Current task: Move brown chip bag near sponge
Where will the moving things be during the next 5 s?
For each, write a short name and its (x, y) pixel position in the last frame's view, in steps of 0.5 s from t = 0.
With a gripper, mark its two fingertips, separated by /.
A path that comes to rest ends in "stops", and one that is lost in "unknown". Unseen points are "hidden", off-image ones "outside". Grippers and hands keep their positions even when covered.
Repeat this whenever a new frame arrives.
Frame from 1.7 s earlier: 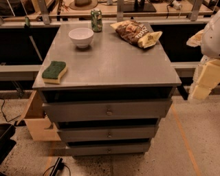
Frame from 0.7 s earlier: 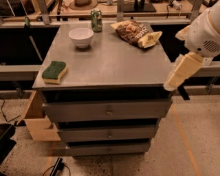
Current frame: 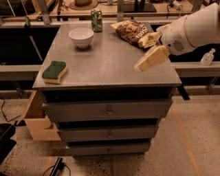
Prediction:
robot gripper: (136, 69)/(157, 30) (132, 57)/(159, 21) (130, 53)/(159, 18) (131, 50)/(159, 17) (137, 44)/(161, 17) (144, 41)/(164, 17) (148, 38)/(166, 16) (148, 35)/(166, 16) (144, 33)/(162, 15) (136, 32)/(153, 17) (130, 35)/(146, 20)

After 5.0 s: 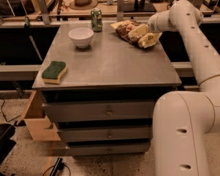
brown chip bag: (136, 34) (135, 34) (135, 33) (134, 33) (133, 32) (133, 31) (132, 26) (133, 20) (138, 14) (146, 5) (147, 7)
robot gripper: (130, 35)/(146, 20) (128, 39)/(142, 23) (128, 40)/(139, 26) (129, 39)/(137, 29) (129, 38)/(136, 31) (130, 37)/(136, 29) (132, 31)/(138, 23) (135, 24)/(140, 16) (140, 17)/(146, 9) (147, 8)/(153, 3) (148, 8)/(154, 3)

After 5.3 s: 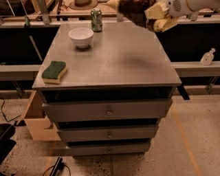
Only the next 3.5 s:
brown chip bag: (143, 13) (131, 30) (118, 41) (111, 47) (109, 51) (107, 53) (109, 58) (108, 58)
robot gripper: (146, 14)/(152, 5) (135, 34)/(141, 24) (124, 45)/(130, 35) (117, 52)/(122, 42) (114, 55)/(118, 45) (111, 57)/(116, 45) (110, 60)/(114, 45) (111, 65)/(115, 41)

